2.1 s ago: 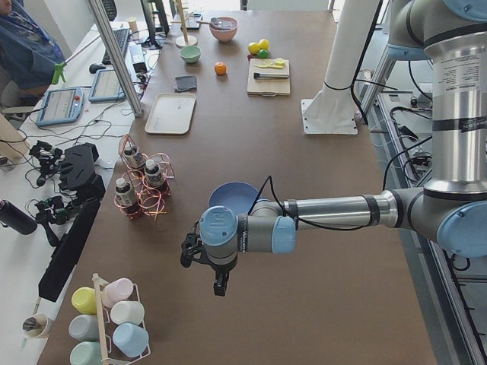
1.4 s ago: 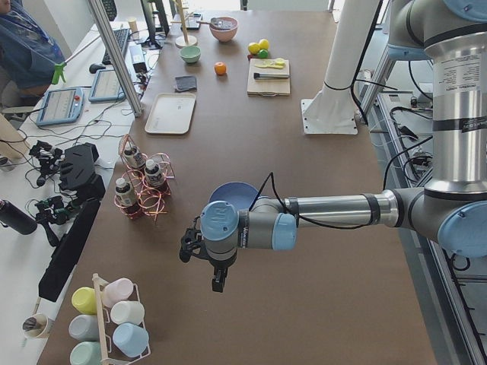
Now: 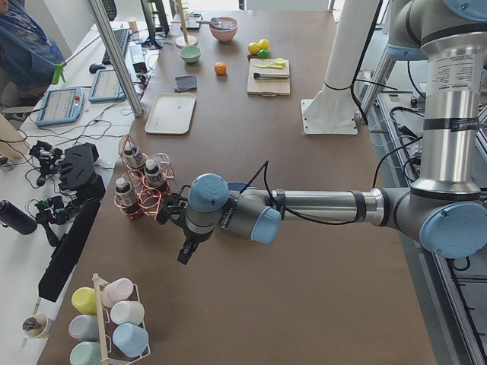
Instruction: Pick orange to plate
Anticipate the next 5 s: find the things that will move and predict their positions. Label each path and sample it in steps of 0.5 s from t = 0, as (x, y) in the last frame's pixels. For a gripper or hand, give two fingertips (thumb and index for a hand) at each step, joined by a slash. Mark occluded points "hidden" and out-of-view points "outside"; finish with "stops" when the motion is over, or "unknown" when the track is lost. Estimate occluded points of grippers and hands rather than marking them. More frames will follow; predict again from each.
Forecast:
blue plate: (236, 203) (236, 203) (236, 203) (236, 203) (236, 203) (237, 203) (240, 196) (227, 170) (219, 146) (224, 127) (230, 109)
robot's left gripper: (186, 257)/(201, 233) (198, 243)/(211, 222) (221, 246)/(230, 225) (230, 244)/(237, 223) (232, 241)/(238, 223) (232, 235)/(237, 223) (232, 225)/(233, 224) (216, 192)/(216, 191) (215, 153)/(215, 152) (229, 126)/(229, 125) (229, 124)/(229, 123)
robot's right gripper: (243, 10)/(243, 3) (238, 15)/(237, 8) (236, 26)/(236, 20) stops

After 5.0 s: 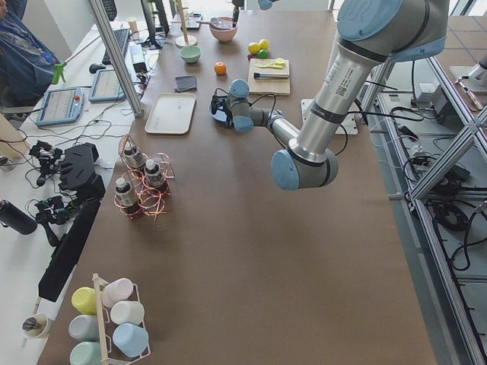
hand on the left: outside outside outside outside outside outside (9, 33)/(11, 27) (39, 54)/(43, 54) (60, 65)/(66, 69) (62, 54)/(66, 56) (64, 51)/(68, 52)
hand on the right: outside outside outside outside (6, 8)/(2, 4) (9, 14)/(5, 9) (19, 23)/(17, 18) (47, 39)/(50, 38) (69, 51)/(75, 52) (76, 52)/(81, 55) (77, 54)/(82, 56)
robot's left gripper: (229, 124)/(229, 123) (222, 135)/(224, 123) (207, 168)/(213, 149) (191, 224)/(204, 202) (203, 284)/(215, 257) (209, 293)/(219, 265) (211, 290)/(221, 262) (212, 288)/(222, 260) stops
robot's right gripper: (236, 28)/(236, 23) (234, 32)/(234, 26) (227, 41)/(227, 35) (224, 48)/(225, 41) (221, 55)/(221, 47) (218, 65)/(219, 56) (218, 68)/(219, 59) (220, 70)/(220, 61) (221, 71)/(221, 63) stops

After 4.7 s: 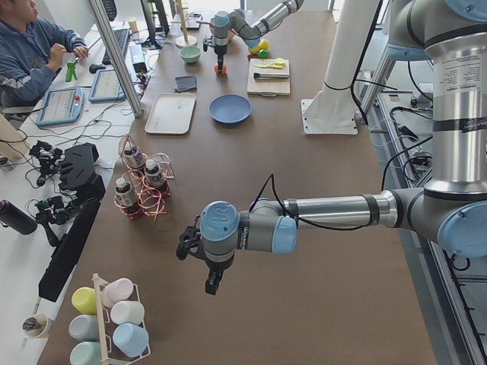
orange: (220, 68) (223, 79) (225, 89) (228, 98) (228, 103) (228, 107) stops
hand on the left: (62, 49)/(66, 50) (65, 53)/(70, 54) (68, 57)/(73, 57) (69, 59)/(74, 58) (69, 59)/(74, 58) (69, 59)/(75, 59) (66, 56)/(71, 57) (63, 53)/(67, 56) (64, 55)/(68, 59) (68, 60)/(72, 64) (72, 65)/(76, 69)
robot's right gripper: (221, 74)/(222, 66) (219, 73)/(221, 67) (222, 90)/(225, 83) (227, 106)/(231, 98) (228, 113)/(232, 105) (225, 111)/(229, 101) (213, 93)/(218, 84) (216, 56)/(217, 47) (229, 27)/(226, 19) (241, 13)/(239, 6) (247, 16)/(247, 10)

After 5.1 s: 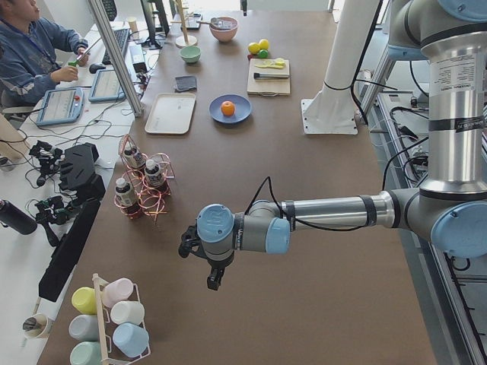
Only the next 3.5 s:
robot's left gripper: (218, 283)/(227, 256) (219, 285)/(229, 257) (222, 290)/(230, 262) (223, 293)/(232, 265) stops

